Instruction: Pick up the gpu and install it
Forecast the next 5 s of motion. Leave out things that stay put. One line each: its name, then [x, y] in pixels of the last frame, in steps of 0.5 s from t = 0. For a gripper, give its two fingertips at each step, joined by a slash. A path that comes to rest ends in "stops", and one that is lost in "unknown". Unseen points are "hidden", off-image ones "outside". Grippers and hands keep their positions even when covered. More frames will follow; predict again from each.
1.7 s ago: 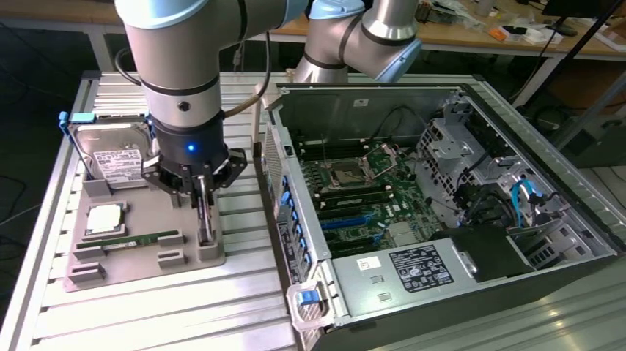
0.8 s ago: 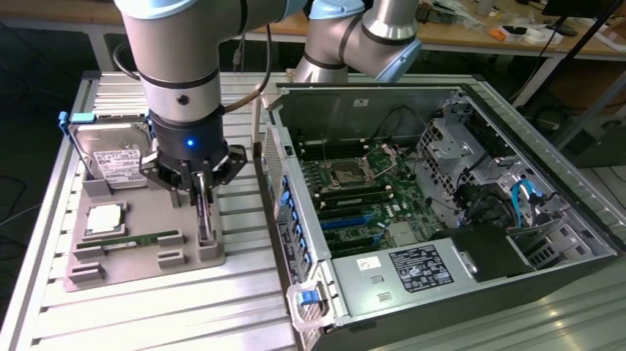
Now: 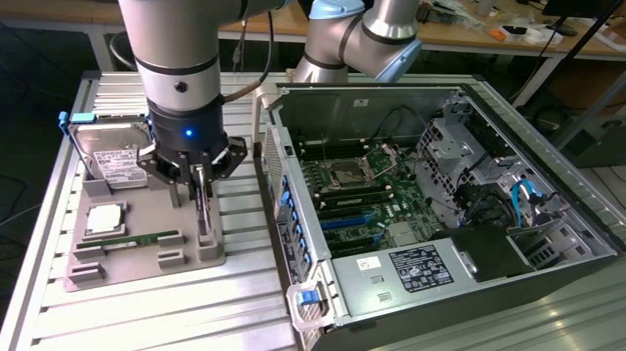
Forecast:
graphics card: [202, 197] [200, 188] [198, 177] [197, 166] [196, 154] [195, 140] [193, 125] [191, 110] [192, 109] [197, 108] [208, 108]
gripper: [208, 188]/[195, 190] [207, 180]/[194, 182] [205, 170]/[192, 172] [204, 157]/[190, 158] [202, 145]/[188, 146] [201, 131]/[186, 132] [200, 117]/[184, 119] [198, 103]/[181, 104] [198, 102]/[181, 103] [205, 102]/[189, 103] [218, 101]/[201, 102]

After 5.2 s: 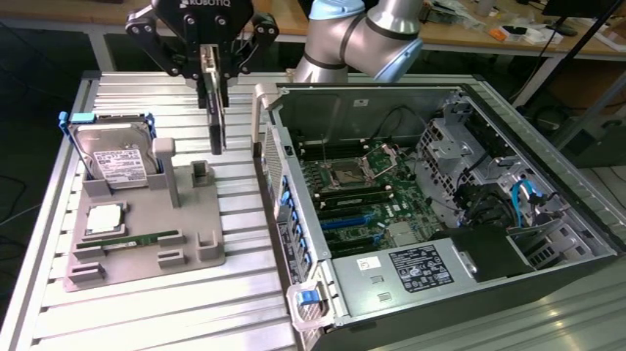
graphics card: [213, 108] [224, 108] [236, 108] [249, 108] [263, 108] [271, 108] [276, 108] [289, 108] [307, 107] [323, 107] [338, 107]
gripper: [222, 101]/[206, 102] [234, 101]/[218, 102] [246, 100]/[231, 102] [258, 100]/[243, 101] [271, 100]/[256, 101] [278, 100]/[264, 101] [279, 100]/[264, 101] [295, 99]/[280, 100] [311, 98]/[298, 99] [329, 98]/[315, 99] [345, 97]/[332, 98]

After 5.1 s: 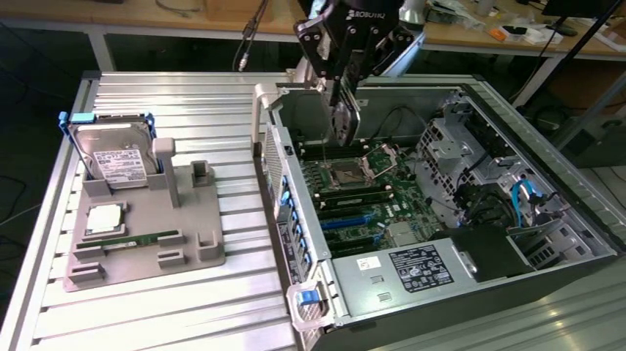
graphics card: [341, 107] [359, 107] [374, 107] [387, 107] [390, 107] [393, 107] [396, 106] [401, 106] stops
gripper: [348, 97]/[335, 98] [365, 96]/[353, 97] [382, 96]/[370, 97] [396, 95]/[384, 96] [404, 95]/[393, 96] [404, 95]/[393, 96] [404, 95]/[393, 96] [408, 95]/[397, 96] [413, 95]/[402, 95] stops

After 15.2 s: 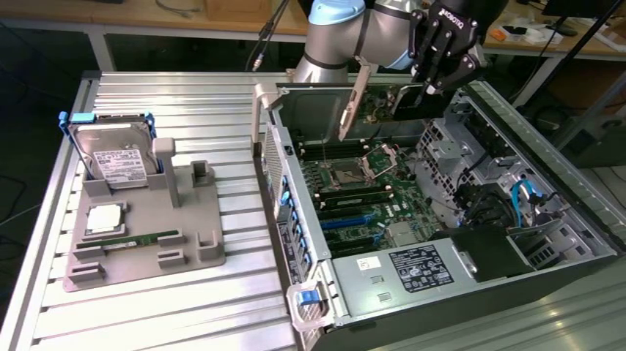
graphics card: [398, 101] [398, 101] [398, 101] [398, 101] [397, 101] [397, 101] [397, 101] [395, 104] [394, 107] [392, 110] [391, 113]
gripper: [416, 90]/[423, 99] [416, 90]/[423, 99] [416, 90]/[422, 99] [416, 90]/[422, 99] [416, 90]/[422, 99] [416, 90]/[422, 99] [416, 90]/[422, 99] [415, 92]/[421, 100] [414, 94]/[420, 103] [413, 98]/[418, 106] [410, 102]/[416, 111]

